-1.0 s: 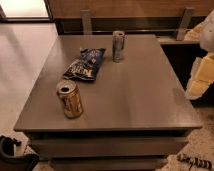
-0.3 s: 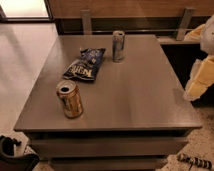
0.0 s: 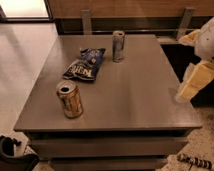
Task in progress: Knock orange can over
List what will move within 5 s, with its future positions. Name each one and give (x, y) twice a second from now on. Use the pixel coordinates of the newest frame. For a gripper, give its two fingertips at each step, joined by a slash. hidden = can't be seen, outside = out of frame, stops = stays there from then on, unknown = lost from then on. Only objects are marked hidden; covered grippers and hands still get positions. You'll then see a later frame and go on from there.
orange soda can: (70, 99) (70, 99) (70, 99) (70, 99) (70, 99) (70, 99) (70, 99) (70, 99) (70, 99) (68, 97) (65, 99)
robot gripper: (179, 100)/(180, 41) (157, 108)/(159, 56) (138, 116)/(139, 67) (129, 115)/(131, 67) (119, 114)/(122, 67) (107, 113)/(112, 66) (91, 111)/(99, 64) (79, 112)/(89, 66) (71, 114)/(81, 73) (66, 106)/(73, 84) (64, 108)/(70, 87)

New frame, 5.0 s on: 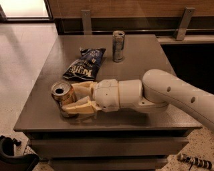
orange soda can: (65, 99) (64, 100) (68, 100) (76, 91) (82, 86) (83, 88) (81, 91) (82, 95) (82, 98) (83, 96) (82, 98)
robot gripper: (64, 108)/(70, 87) (63, 110)/(69, 88) (67, 109)/(73, 87) (76, 99)/(79, 78) (81, 94)/(83, 74) (80, 96)/(83, 77) (79, 100)/(81, 81) (80, 104)/(82, 86) (81, 109)/(83, 91) (81, 109)/(83, 87) (81, 117)/(84, 82)

